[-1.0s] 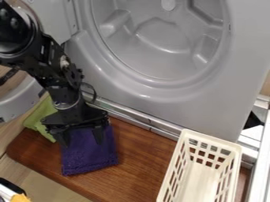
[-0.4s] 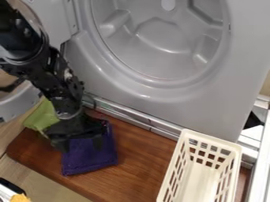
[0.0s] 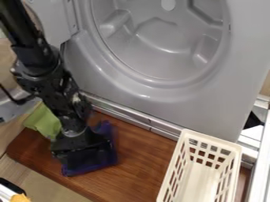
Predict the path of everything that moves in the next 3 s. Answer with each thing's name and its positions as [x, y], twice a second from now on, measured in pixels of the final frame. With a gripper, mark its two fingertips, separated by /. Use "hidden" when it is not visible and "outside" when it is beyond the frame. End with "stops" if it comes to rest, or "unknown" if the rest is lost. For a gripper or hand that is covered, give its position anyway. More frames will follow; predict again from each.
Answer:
purple cloth: [88, 148] [92, 148] [108, 148] [127, 150] [137, 153] [138, 156] [138, 156]
white plastic basket: [201, 171] [201, 171] [201, 171] [202, 171] [205, 172] [208, 173] [208, 173]
black robot gripper: [71, 169]/[103, 164] [76, 169]/[108, 164] [93, 169]/[125, 166] [117, 171]/[149, 168] [133, 173]/[165, 170] [130, 172]/[164, 169] [123, 160]/[158, 159]

